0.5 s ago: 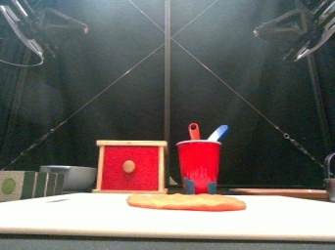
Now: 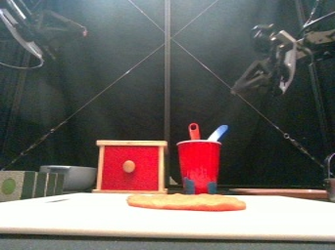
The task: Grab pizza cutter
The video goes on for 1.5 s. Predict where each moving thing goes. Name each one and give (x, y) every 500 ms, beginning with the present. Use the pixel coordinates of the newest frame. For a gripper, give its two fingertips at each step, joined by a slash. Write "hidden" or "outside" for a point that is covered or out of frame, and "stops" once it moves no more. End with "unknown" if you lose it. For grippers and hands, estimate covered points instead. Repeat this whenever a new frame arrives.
left gripper: (85, 32)/(79, 36) (83, 39)/(76, 43) (82, 43)/(75, 46) (81, 45)/(74, 47)
right gripper: (232, 91)/(236, 93) (225, 118)/(232, 127) (213, 129)/(227, 143) (208, 130)/(222, 144)

